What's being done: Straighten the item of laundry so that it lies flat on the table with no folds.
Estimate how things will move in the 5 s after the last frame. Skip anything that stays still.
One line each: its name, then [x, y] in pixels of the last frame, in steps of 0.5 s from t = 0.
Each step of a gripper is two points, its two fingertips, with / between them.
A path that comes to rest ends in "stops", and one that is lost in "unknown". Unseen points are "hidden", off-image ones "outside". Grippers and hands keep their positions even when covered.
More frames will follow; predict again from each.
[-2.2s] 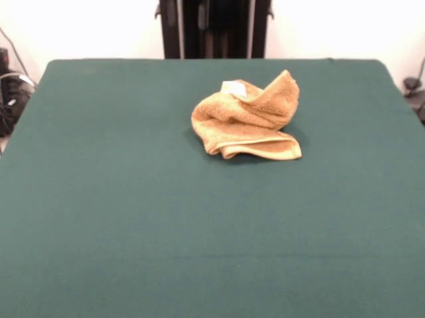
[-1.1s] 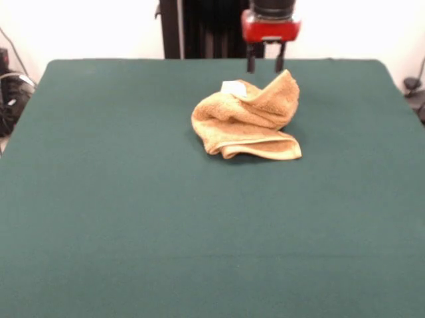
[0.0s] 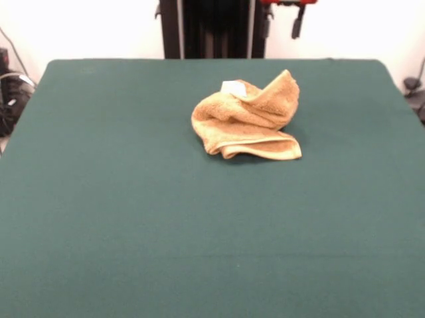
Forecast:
orange towel: [247, 118] [247, 118] [247, 118] [245, 119] [245, 118] [249, 114] [263, 100] [280, 81] stops
red gripper with black fingers: [265, 37]/[295, 38] [277, 57]/[310, 58] [276, 87]/[309, 91] [261, 112]/[292, 118] [268, 111]/[289, 115] [288, 102]/[296, 104] [310, 76]/[318, 79] [335, 44]/[342, 48] [329, 53]/[344, 60] [320, 57]/[342, 68] [315, 20]/[336, 30]

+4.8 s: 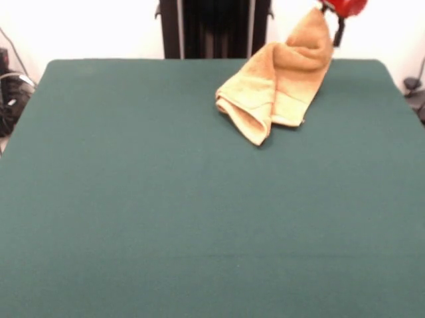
orange towel: [278, 80] [278, 84] [274, 90] stops
red gripper with black fingers: [314, 36]/[336, 46] [315, 3]/[337, 14] outside [284, 34]/[307, 46] [285, 83]/[308, 92] [262, 53]/[283, 66] outside [230, 21]/[250, 34] [237, 67]/[258, 77] [242, 75]/[263, 85] [240, 81]/[260, 90]

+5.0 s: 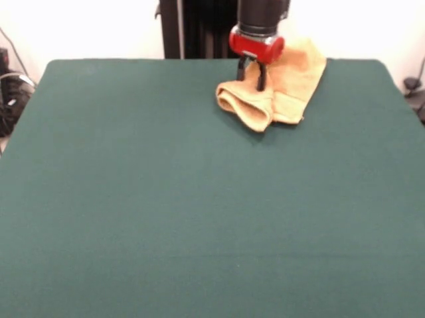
orange towel: [274, 87] [274, 86] [293, 81] [317, 84] [324, 99] stops
red gripper with black fingers: [240, 81]/[260, 91] [245, 78]/[257, 88] [276, 56]/[286, 65] [313, 52]/[324, 62] [330, 75]/[345, 86] [342, 85]/[367, 99] [385, 62]/[406, 76] [335, 25]/[353, 39] [299, 6]/[319, 14] [322, 30]/[347, 37] [314, 46]/[337, 54]

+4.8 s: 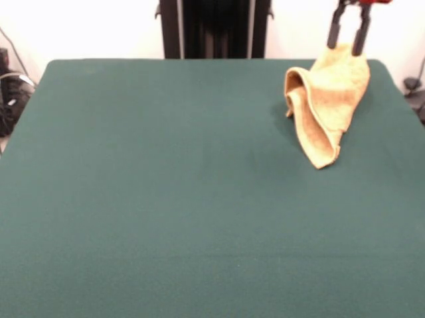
orange towel: [327, 100] [327, 100] [327, 100] [323, 100] [318, 99] [314, 97] stops
red gripper with black fingers: [331, 48]/[356, 55] [290, 44]/[307, 54] [316, 62]/[340, 68] [314, 88]/[338, 94] [290, 71]/[311, 78] [267, 52]/[286, 60] [266, 59]/[284, 67] [266, 73]/[277, 79] [268, 77]/[275, 80] [269, 63]/[284, 70] [263, 59]/[282, 67]

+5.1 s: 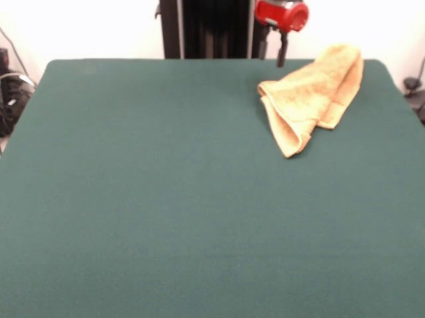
orange towel: [312, 96] [312, 96] [312, 96] [312, 96] [312, 97] [311, 96] [311, 94] [311, 87] [351, 99] [355, 103] [355, 108]
red gripper with black fingers: [262, 59]/[280, 67] [259, 61]/[276, 69] [259, 66]/[278, 74] [258, 74]/[277, 82] [259, 95]/[276, 103] [262, 102]/[270, 108] [262, 93]/[270, 99] [287, 63]/[296, 69] [339, 70]/[353, 78] [355, 74]/[380, 84] [366, 63]/[385, 75]

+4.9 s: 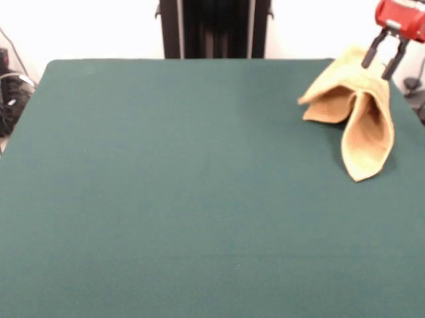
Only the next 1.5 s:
red gripper with black fingers: [365, 67]/[385, 79] [369, 55]/[385, 66] [347, 20]/[359, 28] outside

